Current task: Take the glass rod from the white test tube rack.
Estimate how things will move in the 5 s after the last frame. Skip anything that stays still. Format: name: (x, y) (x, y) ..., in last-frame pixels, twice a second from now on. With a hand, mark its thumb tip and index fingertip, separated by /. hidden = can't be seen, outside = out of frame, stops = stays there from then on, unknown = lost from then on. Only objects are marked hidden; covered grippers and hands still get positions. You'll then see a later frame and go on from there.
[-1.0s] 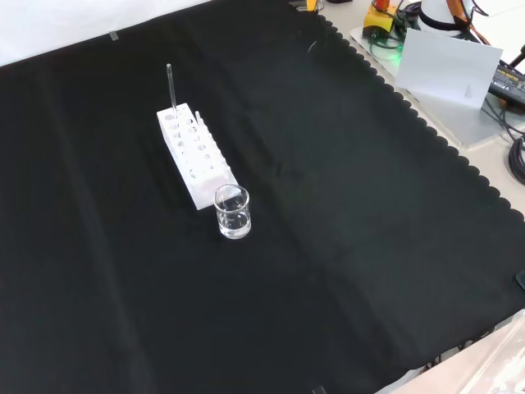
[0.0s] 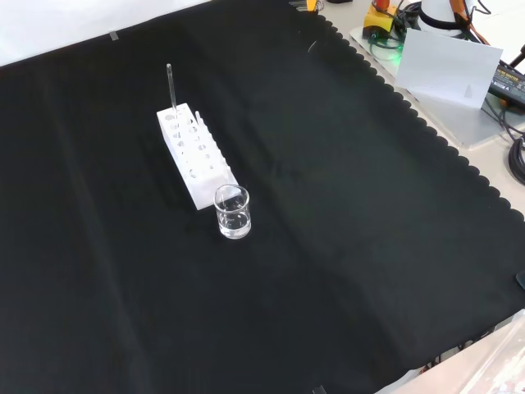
black and white robot hand: outside outside outside outside outside outside (165, 7)/(223, 18) (150, 31)/(205, 39) (136, 56)/(185, 61) (143, 65)/(182, 68) (148, 71)/(181, 74)

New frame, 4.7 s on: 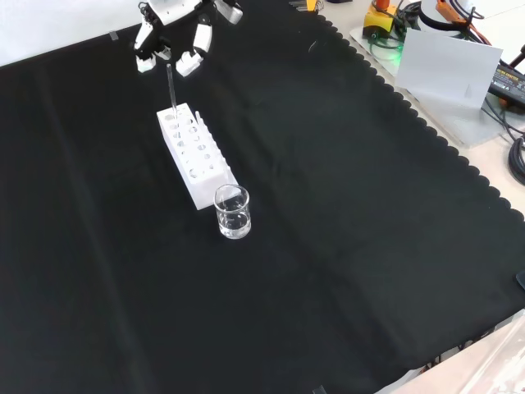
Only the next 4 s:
glass rod: (175, 108) (175, 108) (175, 108) (175, 108) (175, 108) (171, 103) (169, 93) (174, 77) (180, 58)
black and white robot hand: (146, 68)/(181, 71) (150, 73)/(181, 76) (154, 78)/(181, 80) (157, 81)/(180, 83) (160, 84)/(179, 85) (159, 77)/(174, 81) (160, 64)/(173, 71) (168, 44)/(181, 51) (177, 18)/(192, 26)

